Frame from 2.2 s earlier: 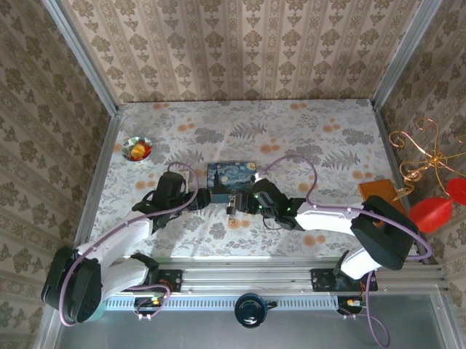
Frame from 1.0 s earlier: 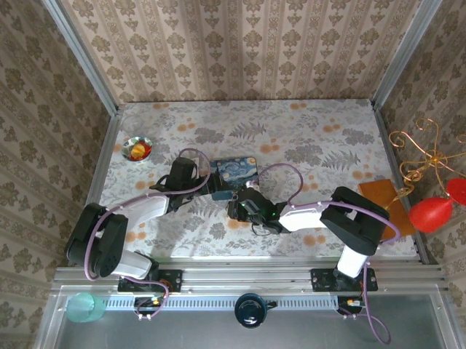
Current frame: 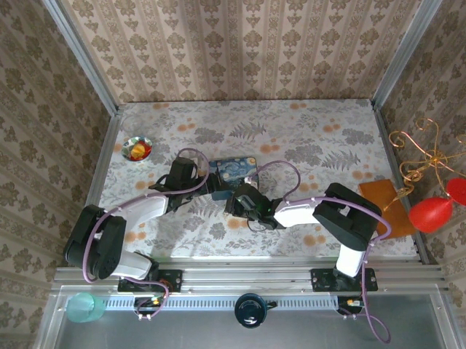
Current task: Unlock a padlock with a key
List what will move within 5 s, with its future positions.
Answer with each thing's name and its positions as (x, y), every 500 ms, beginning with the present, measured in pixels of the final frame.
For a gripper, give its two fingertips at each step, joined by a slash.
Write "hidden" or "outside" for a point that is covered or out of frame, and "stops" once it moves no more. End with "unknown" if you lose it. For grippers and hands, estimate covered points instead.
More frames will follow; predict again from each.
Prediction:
small black padlock with key: (231, 204) (231, 203) (231, 202) (231, 201) (232, 197) (232, 196) (234, 196) (235, 195) (237, 195) (239, 194) (244, 194)
robot's right gripper: (228, 202)/(235, 203) (232, 202)/(235, 203) (233, 200)/(234, 201) (234, 199)/(234, 199) (230, 196)/(233, 198) (229, 195)/(232, 198) (234, 197)/(235, 198) (236, 197)/(237, 198) (238, 193)/(239, 193) (242, 191)/(243, 192) (244, 193)/(245, 194)

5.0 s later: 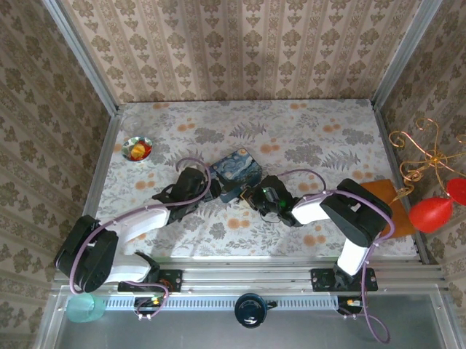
small black padlock with key: (244, 194) (249, 192) (253, 192) (256, 198) (259, 203) (263, 210) (263, 217) (254, 218) stops
robot's left gripper: (203, 190)/(217, 184) (202, 195)/(216, 189) (208, 188)/(223, 183) (210, 188)/(226, 183) (186, 184)/(203, 180) (171, 197)/(190, 195) (169, 197)/(189, 195) (168, 197)/(189, 195) (168, 198)/(190, 195) (165, 197)/(188, 194) (149, 179)/(176, 174)
robot's right gripper: (244, 193)/(245, 194) (248, 190)/(249, 191) (253, 190)/(254, 191) (256, 195)/(257, 196) (263, 199)/(264, 199) (264, 214)/(265, 214) (262, 217)/(263, 217) (256, 217)/(259, 217) (254, 217)/(263, 216) (259, 197)/(277, 193) (282, 174)/(308, 166)

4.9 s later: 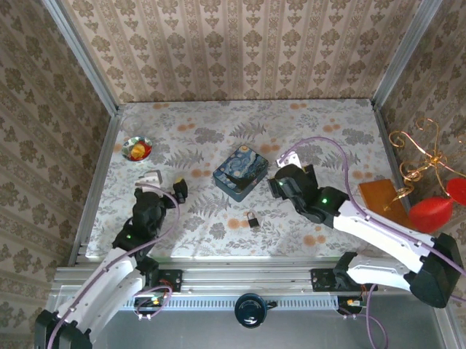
robot's left gripper: (151, 181)/(177, 176) (131, 172)/(160, 167) (131, 174)/(158, 170) (143, 165)/(169, 165) (140, 163)/(165, 161) stops
robot's right gripper: (278, 175)/(304, 167) (299, 169)/(327, 164) (310, 170)/(337, 167) (311, 162)/(338, 160) stops

